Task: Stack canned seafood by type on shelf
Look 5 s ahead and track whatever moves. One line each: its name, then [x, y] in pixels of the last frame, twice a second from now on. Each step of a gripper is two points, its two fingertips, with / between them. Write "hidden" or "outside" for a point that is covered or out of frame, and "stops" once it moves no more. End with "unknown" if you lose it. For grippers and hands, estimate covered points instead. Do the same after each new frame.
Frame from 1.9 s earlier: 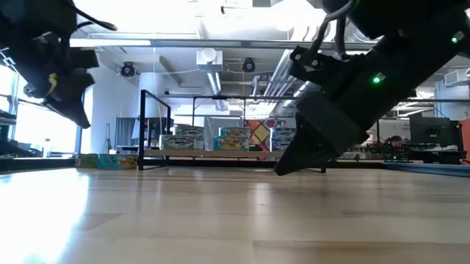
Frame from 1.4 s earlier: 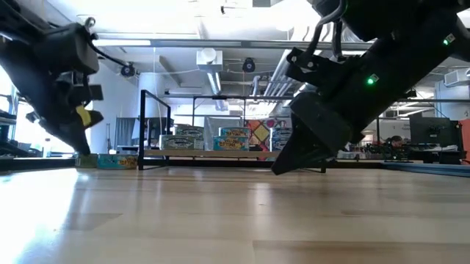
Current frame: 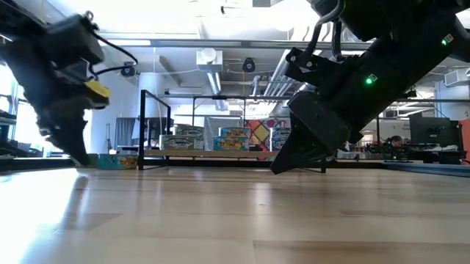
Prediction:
blue tuna can: hidden hidden hidden [175, 172] [202, 169] [211, 169] [213, 169] [215, 169] [217, 169] [220, 169] [220, 170]
robot's left gripper: [87, 164]/[87, 164] outside outside [134, 104]/[134, 104] [147, 158]/[147, 158] [186, 154]/[186, 154] [174, 136]/[174, 136] [183, 171]/[183, 171] [181, 141]/[181, 141] [182, 134]/[176, 140] [203, 133]/[184, 157]
robot's right gripper: [274, 170]/[287, 162] [272, 169]/[286, 162] [269, 165]/[283, 158] [261, 162]/[276, 158] [236, 181]/[254, 178] [251, 197]/[267, 193] [271, 187]/[280, 176] [219, 149]/[233, 142] [212, 162]/[215, 143] [214, 169]/[214, 168] [207, 161]/[207, 161]

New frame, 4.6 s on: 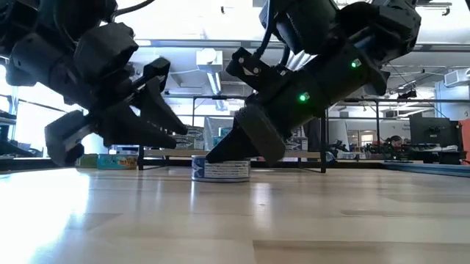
blue tuna can: [221, 169] [220, 171] [225, 167] [235, 160] [245, 156] [248, 154] [252, 151] [255, 118] [269, 111] [283, 125] [290, 131]
robot's left gripper: [186, 133]/[177, 144] [202, 142]/[181, 167] [196, 160]/[192, 164] [229, 131]/[229, 131] [243, 122]/[243, 122] [245, 123]/[245, 123] [252, 115]/[252, 115] [220, 110]/[220, 110] [160, 158]/[160, 158] [172, 142]/[172, 142] [174, 140]/[174, 140]
robot's right gripper: [213, 170]/[213, 169] [210, 159]/[210, 159] [211, 128]/[211, 128] [227, 58]/[226, 60] [295, 127]/[279, 114] [278, 121]/[267, 108] [264, 168]/[254, 133] [256, 140]/[256, 129] [266, 102]/[266, 94] [283, 128]/[282, 121] [285, 132]/[285, 118]

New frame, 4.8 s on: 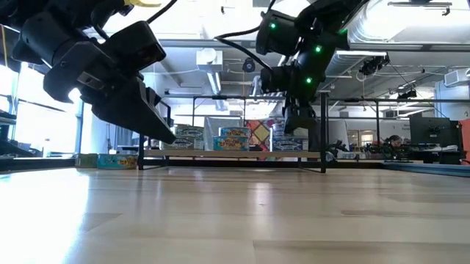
green tuna can: [93, 161] [93, 161] [93, 161] [93, 161] [93, 161] [93, 161] [93, 161] [93, 161] [88, 161] [74, 162] [99, 167]
robot's left gripper: [174, 140]/[174, 140] [153, 133]/[153, 133] [100, 96]/[100, 96] [90, 124]/[90, 124] [90, 139]/[90, 139] [75, 152]/[75, 152] [70, 165]/[70, 165] [97, 149]/[97, 149] [79, 160]/[79, 160] [64, 161]/[64, 161] [84, 159]/[84, 159]
robot's right gripper: [286, 132]/[285, 119] [246, 114]/[255, 110] [183, 104]/[195, 108] [184, 125]/[199, 126] [185, 128]/[200, 129] [188, 133]/[202, 133] stops

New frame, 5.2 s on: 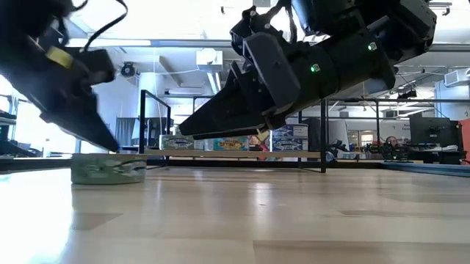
green tuna can: [109, 169] [121, 168] [144, 167] [160, 166] [161, 166] [165, 167] [170, 167] [173, 167] [176, 167] [182, 160] [183, 142]
robot's left gripper: [116, 150]/[116, 150] [125, 128]/[125, 128] [133, 130]/[133, 130] [155, 122]/[150, 127] [163, 150]/[155, 160] [158, 168]/[158, 168] [157, 143]/[157, 143] [159, 137]/[159, 137] [175, 156]/[167, 166] [167, 168]/[167, 169] [163, 133]/[163, 133]
robot's right gripper: [182, 132]/[193, 136] [182, 131]/[193, 137] [183, 133]/[195, 137] [184, 133]/[195, 137] [184, 133]/[196, 137] [185, 135]/[197, 138] [185, 135]/[197, 139] [188, 137]/[201, 139] [196, 133]/[209, 129] [199, 136]/[212, 131] [221, 150]/[233, 139]

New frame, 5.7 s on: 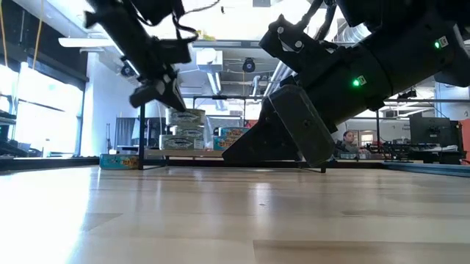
green tuna can: [185, 117] [180, 125] [178, 128] [178, 128] [178, 128] [180, 128] [182, 128] stops
teal yellowfin tuna can: [120, 161] [120, 161] [120, 161] [120, 161] [120, 161] [120, 161] [121, 162] [101, 164] [126, 169] [154, 173] [141, 169]
robot's left gripper: [183, 108]/[183, 108] [178, 119]/[178, 119] [180, 108]/[179, 113] [133, 94]/[131, 97] [109, 123]/[110, 125] [112, 148]/[112, 148] [105, 159]/[105, 159] [76, 161]/[76, 161] [88, 166]/[88, 166] [144, 111]/[144, 111] [113, 121]/[95, 122]
robot's right gripper: [225, 157]/[237, 146] [225, 158]/[237, 146] [225, 157]/[237, 146] [224, 157]/[237, 146] [220, 157]/[233, 148] [221, 159]/[235, 150] [221, 159]/[235, 150] [221, 159]/[235, 150] [215, 159]/[228, 152] [210, 178]/[221, 172] [182, 183]/[199, 182]

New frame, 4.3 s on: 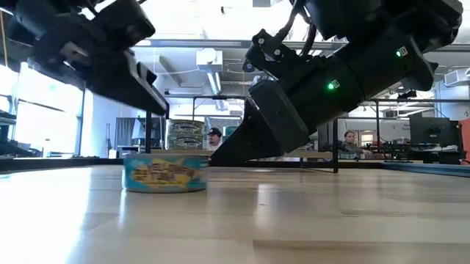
teal yellowfin tuna can: [164, 173] [138, 172] [145, 164] [152, 156] [159, 147] [163, 140] [165, 145] [175, 158] [184, 169] stops
robot's left gripper: [165, 111]/[165, 111] [120, 118]/[118, 118] [126, 164]/[98, 174] [129, 165]/[127, 165] [156, 108]/[156, 108] [165, 95]/[165, 95] [171, 84]/[171, 84] [167, 103]/[162, 104] [163, 170]/[148, 181] [200, 115]/[199, 115] [173, 131]/[166, 134]
robot's right gripper: [213, 160]/[227, 154] [187, 186]/[204, 185] [179, 171]/[195, 170] [177, 93]/[182, 87] [195, 152]/[189, 120] [190, 150]/[190, 129] [180, 128]/[187, 124] [180, 123]/[186, 125] [174, 42]/[179, 49] [226, 8]/[225, 15] [195, 131]/[208, 126]

